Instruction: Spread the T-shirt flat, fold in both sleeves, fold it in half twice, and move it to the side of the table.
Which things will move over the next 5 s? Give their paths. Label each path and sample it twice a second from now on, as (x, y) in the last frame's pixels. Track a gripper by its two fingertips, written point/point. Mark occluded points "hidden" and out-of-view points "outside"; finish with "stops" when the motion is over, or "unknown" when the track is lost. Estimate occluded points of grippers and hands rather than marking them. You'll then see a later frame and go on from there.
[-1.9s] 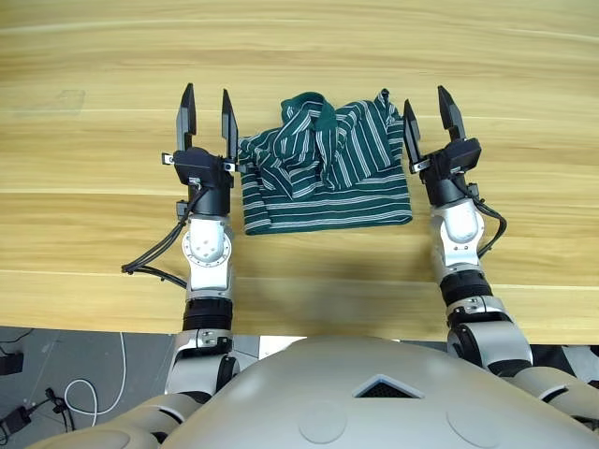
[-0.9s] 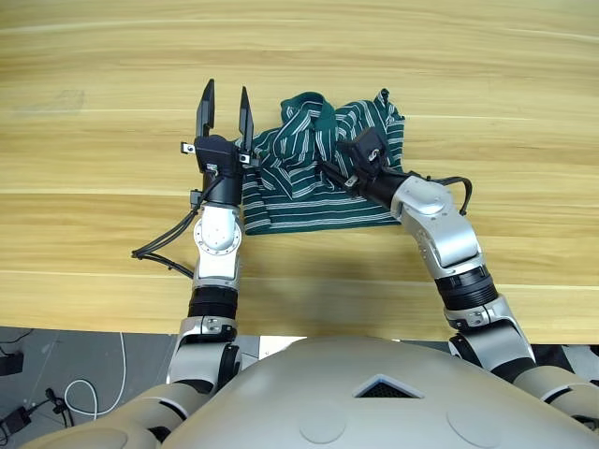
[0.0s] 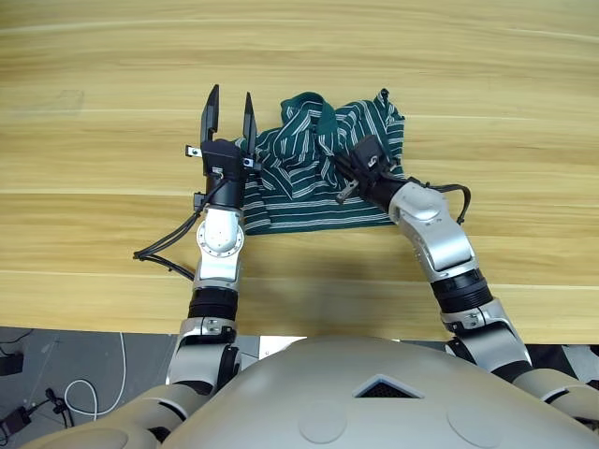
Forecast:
green striped T-shirt: (326, 168) (331, 160) (333, 155) (333, 156) (332, 157) (331, 160) (331, 160) (332, 161) (329, 152) (323, 137) (327, 114)
left gripper: (217, 84)/(249, 92) (247, 94)/(276, 107) (276, 127)/(299, 136) (282, 133)/(300, 136) (258, 98)/(278, 100) (262, 106)/(282, 108) (272, 117)/(290, 122) (285, 126)/(297, 130) (273, 104)/(280, 107) (242, 61)/(246, 65) (223, 36)/(226, 39)
right gripper: (332, 157)/(336, 153) (385, 90)/(389, 85) (402, 61)/(406, 54) (398, 64)/(401, 57) (393, 68)/(397, 62) (389, 81)/(393, 75) (394, 80)/(398, 73) (397, 83)/(401, 77) (399, 77)/(403, 71) (403, 62)/(407, 56) (405, 53)/(409, 47)

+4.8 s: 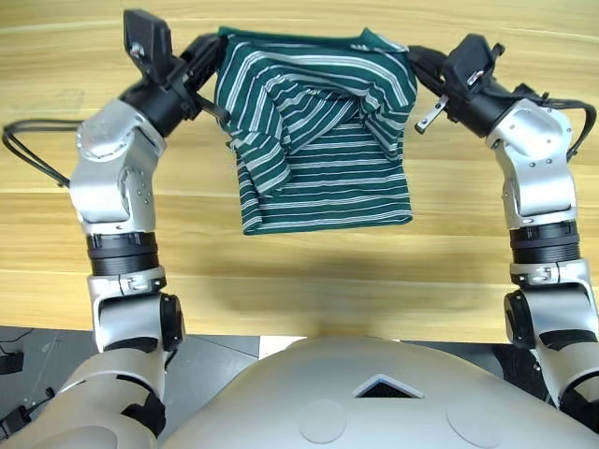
green striped T-shirt: (319, 128) (338, 93) (357, 58) (364, 16) (350, 67) (331, 150) (327, 175) (327, 185) (327, 184) (331, 185) (338, 195)
left gripper: (223, 36)/(226, 39) outside outside outside (271, 93)/(272, 99) (281, 216)/(282, 221) (295, 244)/(293, 268) (309, 239)/(303, 288) (232, 102)/(255, 156) (240, 159)/(261, 201) (241, 196)/(261, 234)
right gripper: (405, 53)/(409, 47) outside outside outside (443, 51)/(446, 44) (407, 185)/(410, 179) (401, 229)/(401, 211) (403, 243)/(402, 210) (420, 202)/(428, 173) (427, 204)/(434, 176) (440, 239)/(446, 210)

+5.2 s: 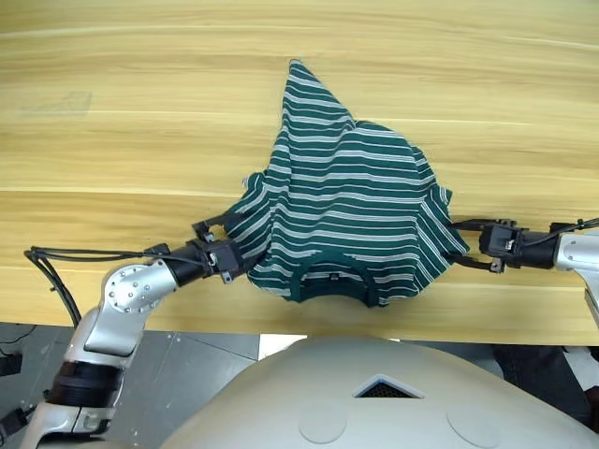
green striped T-shirt: (342, 209) (338, 230) (338, 230) (338, 230) (338, 229) (340, 227) (343, 224) (341, 222) (338, 224) (341, 235) (340, 236)
left gripper: (245, 216)/(265, 254) (239, 238)/(256, 277) (191, 60)/(234, 109) (230, 102)/(262, 145) (269, 144)/(289, 181) (271, 150)/(292, 184) (281, 166)/(290, 182) (282, 170)/(287, 174) (279, 170)/(282, 175) (284, 196)/(286, 202) (274, 199)/(277, 205)
right gripper: (443, 254)/(448, 225) (453, 274)/(461, 248) (465, 142)/(483, 123) (442, 159)/(459, 140) (418, 177)/(435, 157) (416, 178)/(427, 165) (420, 171)/(424, 167) (418, 169)/(421, 165) (410, 164)/(413, 159) (411, 189)/(414, 182) (420, 188)/(423, 178)

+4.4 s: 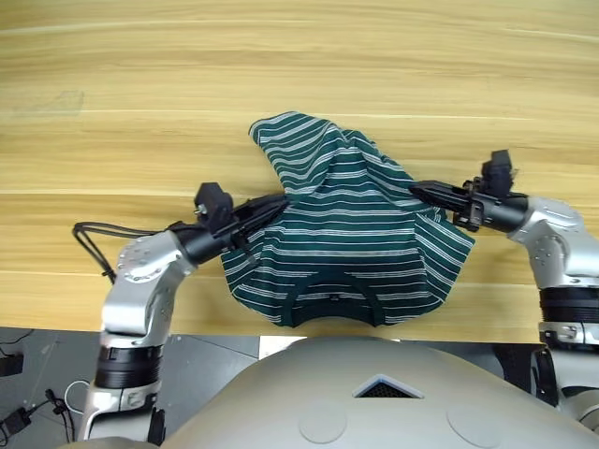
left gripper: (285, 195)/(288, 201) (276, 199)/(279, 204) (266, 202)/(270, 208) (259, 203)/(262, 210) (259, 199)/(263, 205) (260, 195)/(264, 201) (261, 197)/(264, 202) (262, 199)/(265, 205) (264, 203)/(267, 209) (268, 209)/(271, 214) (273, 213)/(276, 218)
right gripper: (409, 189)/(413, 183) (418, 188)/(421, 179) (428, 187)/(429, 175) (432, 186)/(434, 171) (417, 183)/(423, 170) (401, 181)/(412, 169) (393, 183)/(405, 172) (387, 187)/(399, 175) (384, 190)/(394, 180) (384, 194)/(391, 187) (392, 188)/(395, 183)

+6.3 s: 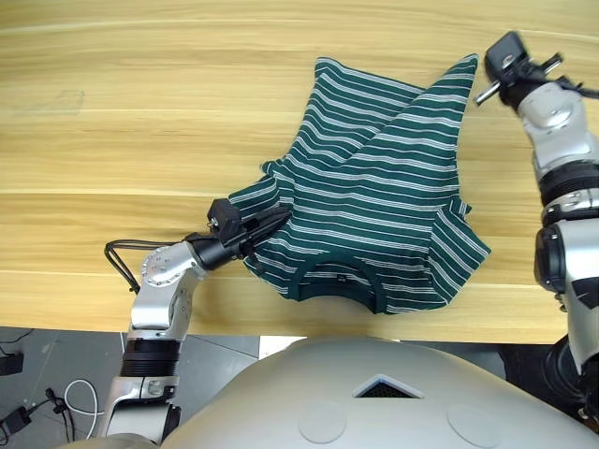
green striped T-shirt: (367, 195) (365, 195) (364, 195) (362, 194) (346, 191) (321, 186) stops
left gripper: (288, 209)/(291, 213) (284, 88)/(288, 94) (332, 63)/(337, 67) (317, 89)/(321, 93) (273, 112)/(277, 115) (227, 84)/(232, 87) (168, 57)/(174, 59) (132, 132)/(138, 132) (173, 204)/(181, 202) (183, 221)/(197, 215) (191, 231)/(205, 225)
right gripper: (483, 63)/(487, 59) (447, 67)/(478, 54) (456, 13)/(509, 11) (519, 0)/(564, 0) (560, 0)/(597, 0) (532, 0)/(583, 0) (486, 9)/(542, 8) (493, 20)/(538, 23) (527, 20)/(570, 30) (533, 24)/(577, 34) (538, 22)/(583, 32)

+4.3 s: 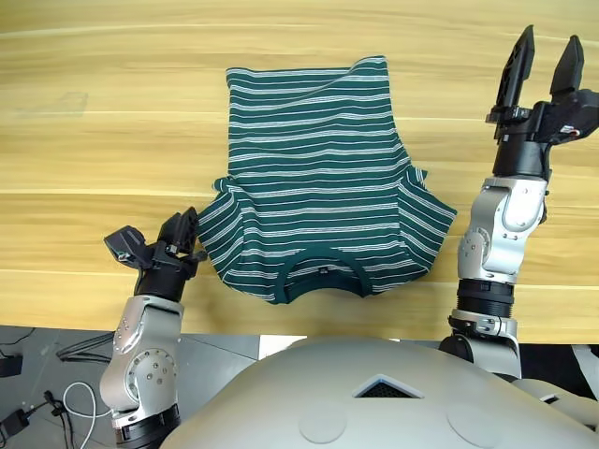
left gripper: (179, 212)/(193, 207) (190, 233)/(204, 226) (192, 228)/(206, 222) (189, 223)/(202, 217) (193, 219)/(200, 217) (186, 206)/(190, 205) (198, 197)/(202, 197) (222, 195)/(226, 196) (253, 205)/(258, 207) (268, 222)/(273, 224) (272, 236)/(277, 239)
right gripper: (532, 24)/(575, 35) (534, 22)/(579, 33) (544, 21)/(589, 32) (549, 20)/(595, 31) (547, 25)/(593, 35) (539, 29)/(585, 39) (532, 30)/(577, 40) (525, 32)/(570, 41) (520, 35)/(565, 43) stops

